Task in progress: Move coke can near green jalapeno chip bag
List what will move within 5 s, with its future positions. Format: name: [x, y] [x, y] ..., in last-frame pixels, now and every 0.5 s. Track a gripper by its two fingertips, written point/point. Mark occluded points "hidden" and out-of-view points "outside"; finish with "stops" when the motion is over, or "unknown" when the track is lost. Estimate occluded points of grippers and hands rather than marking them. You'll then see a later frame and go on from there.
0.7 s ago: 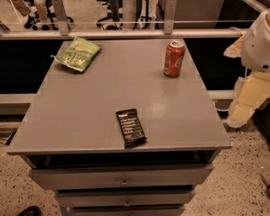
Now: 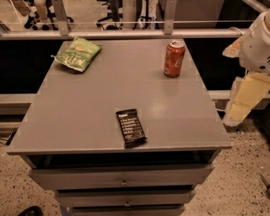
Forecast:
red coke can: [174, 59] [174, 59] [174, 59] [174, 59] [174, 59] [174, 59] [174, 59] [174, 57] [175, 55] [175, 53] [171, 53]
robot gripper: [228, 123]/[224, 53] [222, 108]/[230, 48] [213, 98]/[228, 46] [201, 89]/[220, 45] [186, 83]/[207, 43] [170, 78]/[191, 42] [161, 74]/[181, 42] [162, 64]/[173, 47] [164, 58]/[172, 46] [165, 56]/[172, 45] [161, 57]/[169, 45]

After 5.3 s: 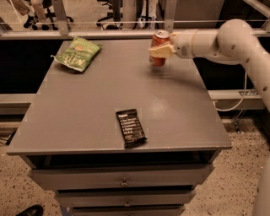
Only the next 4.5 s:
red coke can: [159, 48] [142, 43] [127, 41] [114, 47] [107, 48] [102, 47] [97, 45] stops
robot gripper: [149, 51]/[157, 40] [133, 47]/[139, 36] [118, 45]/[123, 34] [104, 49]/[110, 39] [97, 50]/[102, 39] [92, 49]/[98, 38] [88, 49]/[93, 38] [88, 51]/[97, 34] [87, 53]/[100, 30] [102, 51]/[116, 25]

